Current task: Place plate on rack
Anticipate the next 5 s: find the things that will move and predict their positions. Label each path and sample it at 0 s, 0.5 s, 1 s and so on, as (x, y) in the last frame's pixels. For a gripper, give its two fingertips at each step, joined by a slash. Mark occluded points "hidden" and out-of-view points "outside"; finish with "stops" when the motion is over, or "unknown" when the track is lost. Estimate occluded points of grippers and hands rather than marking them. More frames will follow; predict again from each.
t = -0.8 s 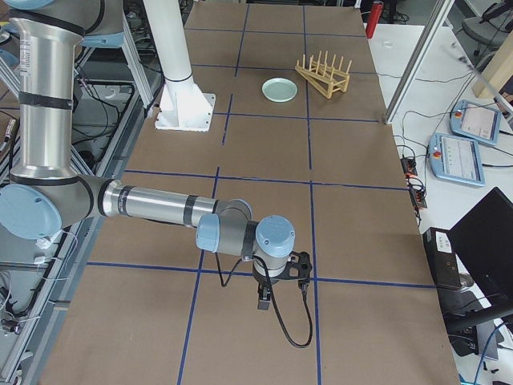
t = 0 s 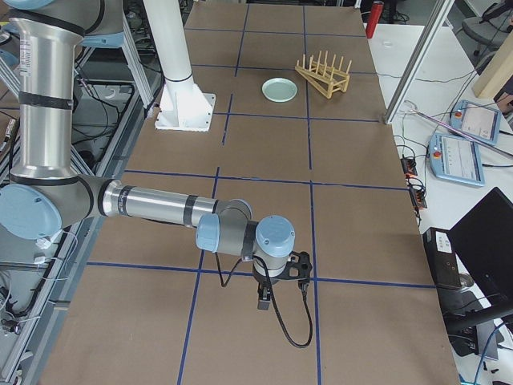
pale green plate: (280, 90) (280, 90) (280, 90) (280, 90) (280, 90) (280, 90) (280, 90) (280, 90) (294, 80) (313, 62) (327, 52)
robot's left gripper: outside outside (298, 7)/(301, 13) (292, 43)/(298, 49) (278, 84)/(284, 93) (276, 97)/(281, 107) (280, 100)/(284, 108) (283, 104)/(283, 105) (298, 88)/(298, 88) (324, 53)/(325, 53) (344, 27)/(344, 26)

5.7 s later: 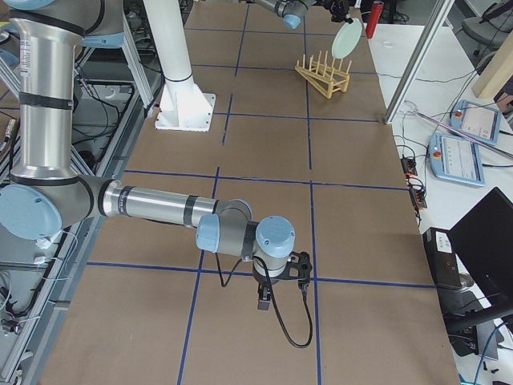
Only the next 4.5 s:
pale green plate: (346, 38) (344, 45) (341, 52) (339, 57) (339, 59) stops
robot's left gripper: (349, 28)/(350, 28) (344, 38)/(345, 37) (342, 45)/(342, 45) (342, 50)/(342, 49) (341, 53)/(342, 51) (340, 49)/(346, 42) (333, 35)/(339, 37) (328, 7)/(327, 16) outside outside

